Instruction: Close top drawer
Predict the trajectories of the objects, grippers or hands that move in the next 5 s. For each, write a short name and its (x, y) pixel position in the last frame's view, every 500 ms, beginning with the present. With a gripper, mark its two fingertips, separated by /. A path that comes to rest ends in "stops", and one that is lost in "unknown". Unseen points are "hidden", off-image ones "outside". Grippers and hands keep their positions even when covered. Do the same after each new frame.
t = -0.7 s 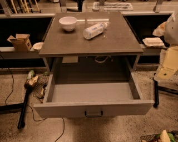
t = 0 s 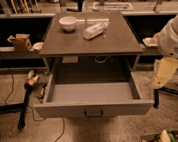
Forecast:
grey drawer with black handle: (93, 87) (93, 87) (93, 87) (93, 87) (93, 87) (93, 87) (93, 87) (93, 87) (93, 87) (93, 86) (92, 82)
robot gripper: (150, 42)/(153, 87) (144, 58)/(148, 101) (138, 73)/(143, 115) (135, 90)/(140, 122) (134, 104)/(138, 120) (133, 113)/(135, 117) (129, 115)/(132, 120) (127, 115)/(130, 119) (127, 114)/(129, 119) (126, 112)/(131, 122) (126, 103)/(134, 129)

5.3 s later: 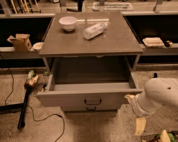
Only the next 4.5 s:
grey drawer with black handle: (92, 78) (92, 75) (92, 73) (92, 73) (91, 69) (91, 65) (91, 62) (91, 62) (91, 61) (91, 60)
robot gripper: (125, 96)/(137, 134) (122, 93)/(131, 122) (120, 93)/(125, 108) (120, 93)/(122, 97) (119, 86)/(122, 98) (118, 79)/(122, 102) (116, 74)/(120, 102) (117, 74)/(121, 101) (117, 73)/(122, 100) (117, 72)/(121, 98)

